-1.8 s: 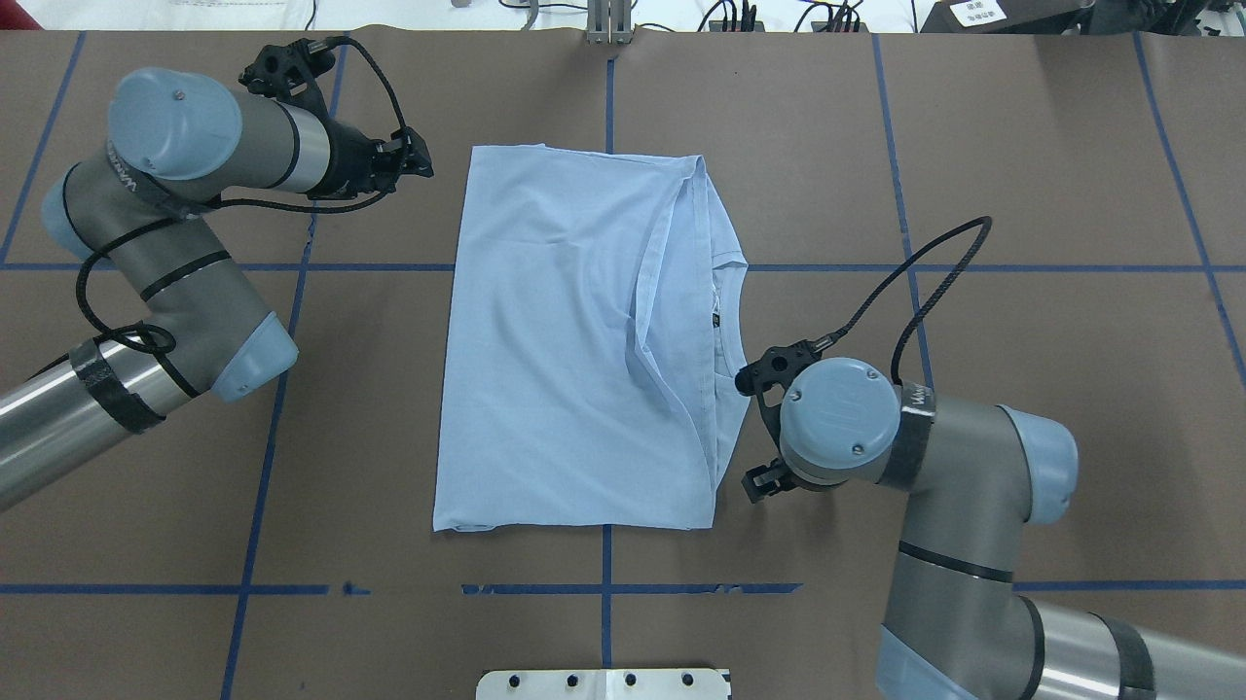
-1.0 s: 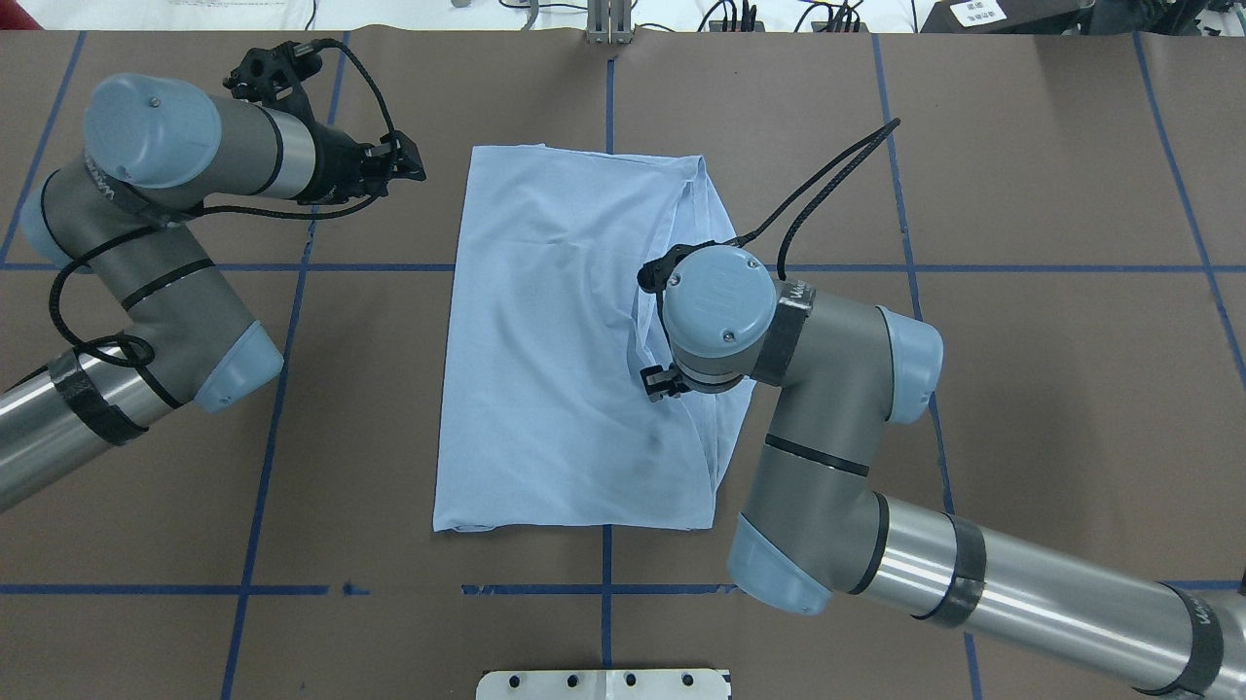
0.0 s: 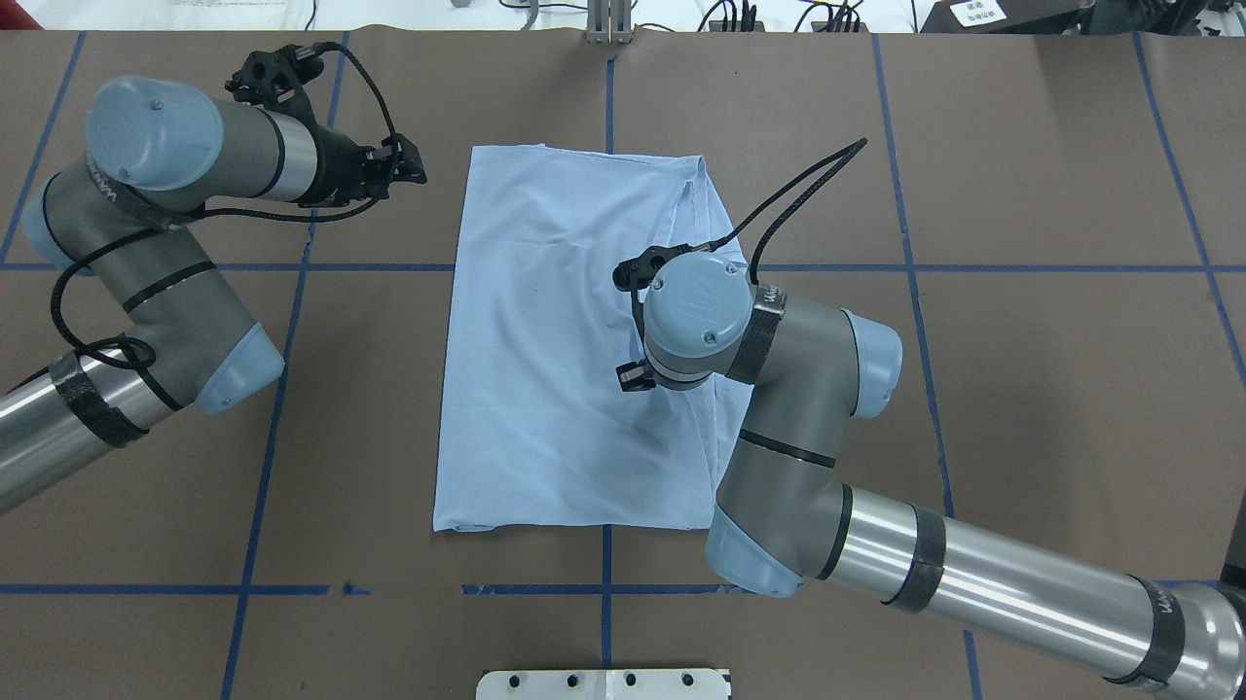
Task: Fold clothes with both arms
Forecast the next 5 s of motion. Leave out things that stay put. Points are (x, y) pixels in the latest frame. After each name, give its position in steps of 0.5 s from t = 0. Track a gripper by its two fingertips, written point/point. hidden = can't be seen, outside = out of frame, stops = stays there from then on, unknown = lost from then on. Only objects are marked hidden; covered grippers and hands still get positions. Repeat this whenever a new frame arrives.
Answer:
robot's right gripper: (664, 380)/(680, 375) (682, 394)/(682, 394) (700, 401)/(700, 401) (683, 401)/(719, 394) (636, 437)/(697, 462) (653, 469)/(705, 509) (656, 489)/(707, 531) (666, 463)/(714, 504) (666, 471)/(714, 512) (665, 475)/(713, 515) (672, 480)/(707, 510)

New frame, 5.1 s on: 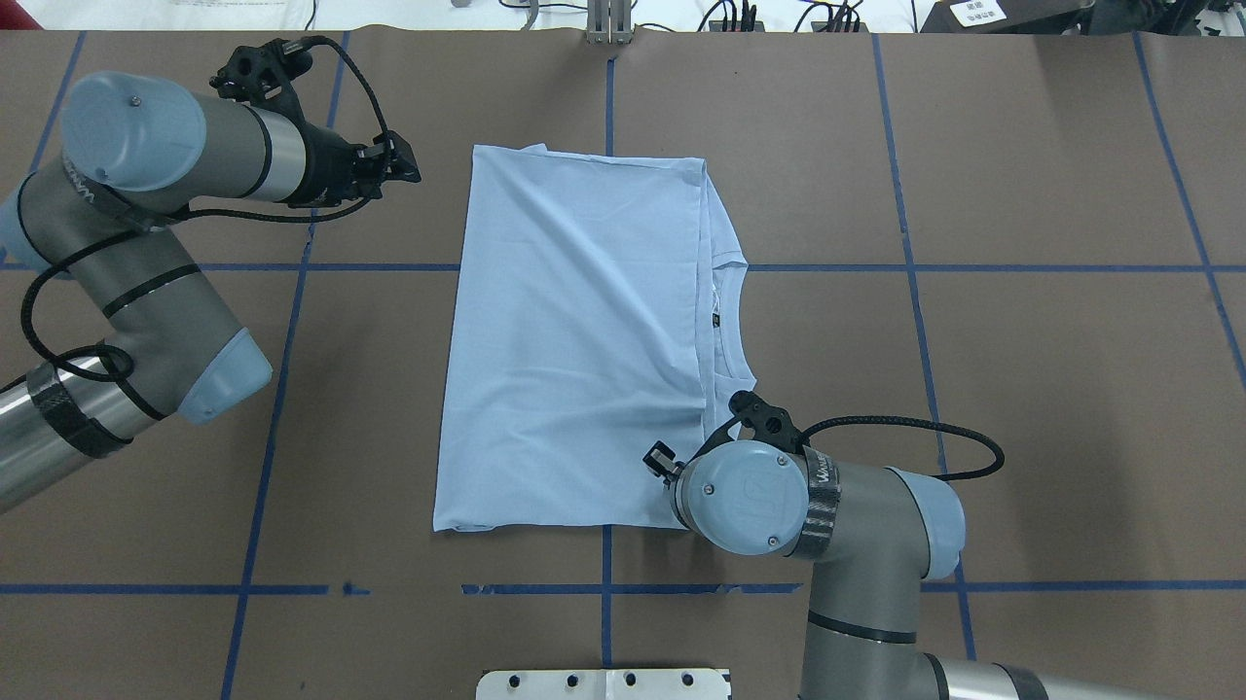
light blue T-shirt: (590, 340) (597, 349) (604, 357) (611, 365) (611, 367) (611, 367) (611, 367) (611, 367) (612, 381) (610, 419) (605, 410)
robot's left gripper: (381, 189)/(417, 174) (379, 189)/(415, 173) (378, 194)/(414, 178) (400, 316)/(436, 289) (452, 500)/(489, 467) (468, 557)/(502, 527) (469, 570)/(495, 548) (486, 565)/(488, 563) (492, 570)/(492, 570) (502, 649)/(503, 648) (480, 484)/(481, 484)
robot's right gripper: (673, 481)/(706, 509) (687, 486)/(691, 490) (689, 480)/(692, 483) (723, 495)/(727, 497) (726, 498)/(729, 500) (725, 496)/(728, 499) (725, 494)/(728, 496) (725, 490)/(729, 493) (725, 490)/(728, 493) (751, 531)/(755, 534) (733, 427)/(736, 430)

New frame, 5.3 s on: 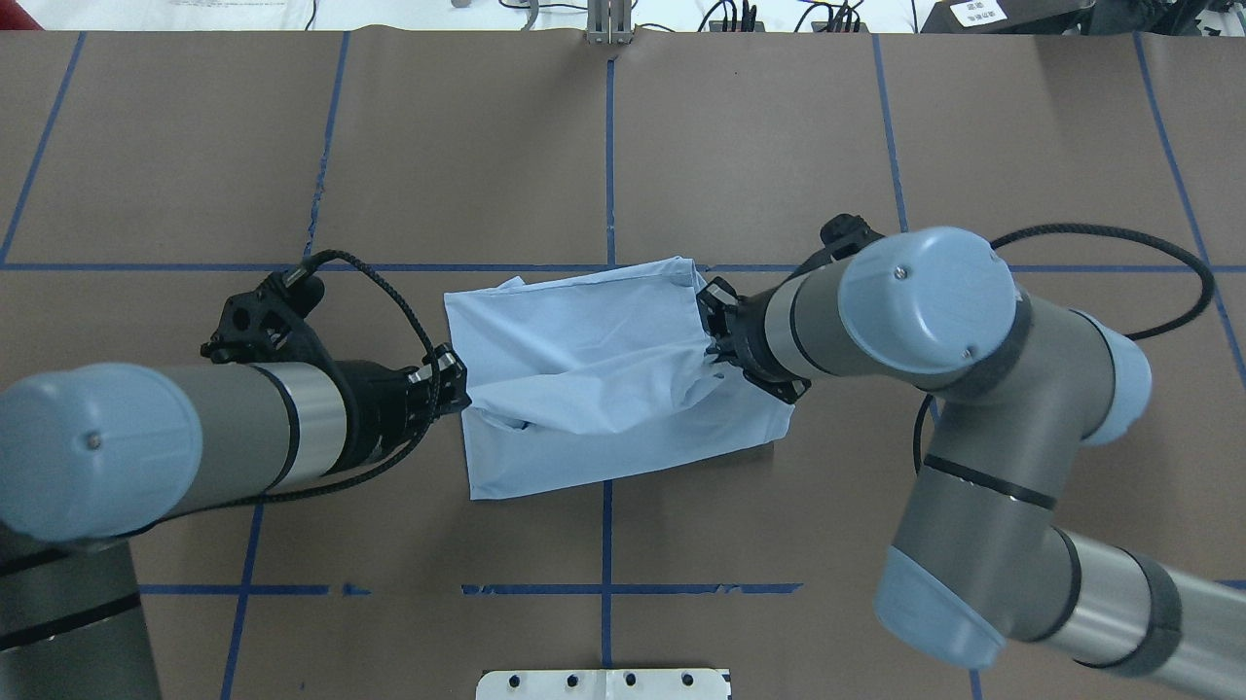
light blue T-shirt: (607, 381) (606, 376) (598, 365) (592, 354) stops
robot's left gripper: (464, 399)/(465, 399) (456, 346)/(456, 346) (441, 285)/(442, 284) (412, 215)/(431, 204) (401, 209)/(432, 193) (399, 216)/(431, 199) (392, 221)/(423, 204) (381, 224)/(413, 208) (215, 181)/(250, 182) outside outside
robot's right gripper: (715, 353)/(718, 356) (692, 302)/(694, 305) (670, 268)/(672, 271) (645, 206)/(679, 229) (657, 203)/(716, 240) (635, 304)/(657, 314) (627, 287)/(627, 287) (711, 174)/(711, 174) (872, 158)/(872, 158) (1088, 167)/(1088, 167) outside

